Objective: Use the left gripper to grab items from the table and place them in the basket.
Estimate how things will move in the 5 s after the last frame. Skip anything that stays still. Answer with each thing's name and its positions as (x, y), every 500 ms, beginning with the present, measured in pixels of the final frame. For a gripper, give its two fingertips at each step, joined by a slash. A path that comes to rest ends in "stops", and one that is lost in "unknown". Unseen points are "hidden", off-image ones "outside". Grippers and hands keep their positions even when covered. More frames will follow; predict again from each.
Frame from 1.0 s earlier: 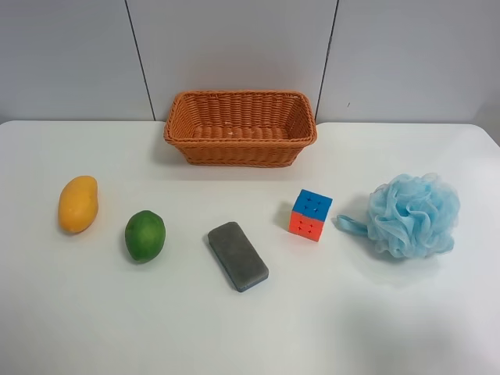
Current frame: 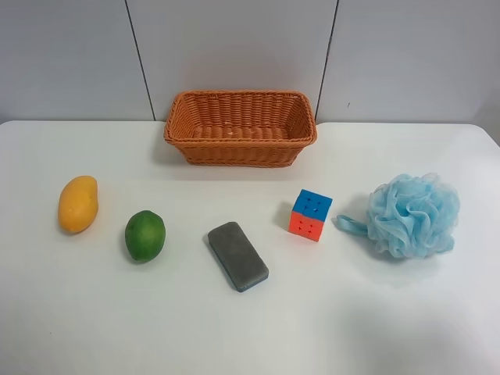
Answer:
green lime: (145, 236) (145, 236) (145, 236) (145, 236) (145, 236) (145, 236) (148, 237) (151, 215) (169, 182) (191, 149) (213, 115)
black left gripper: outside outside outside (59, 192)/(137, 187) (110, 223)/(179, 217) (116, 242)/(182, 237) (128, 245)/(174, 243) (133, 222)/(176, 219) (152, 188)/(193, 185) (175, 152)/(212, 149) (198, 116)/(232, 114)

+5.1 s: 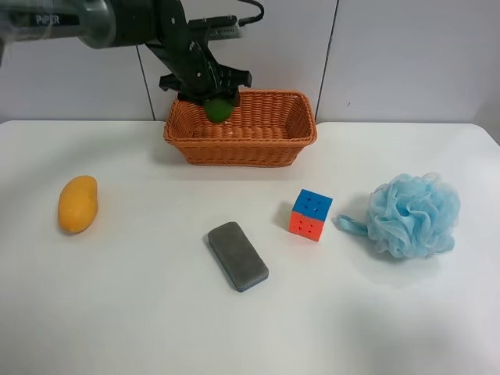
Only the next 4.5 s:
green lime: (218, 107) (221, 121) (225, 126) stops
black left gripper: (203, 107)/(237, 105) (207, 122)/(241, 119) (199, 119)/(242, 117) (162, 93)/(219, 96) (90, 105)/(155, 106) (3, 153)/(74, 148) outside outside outside outside

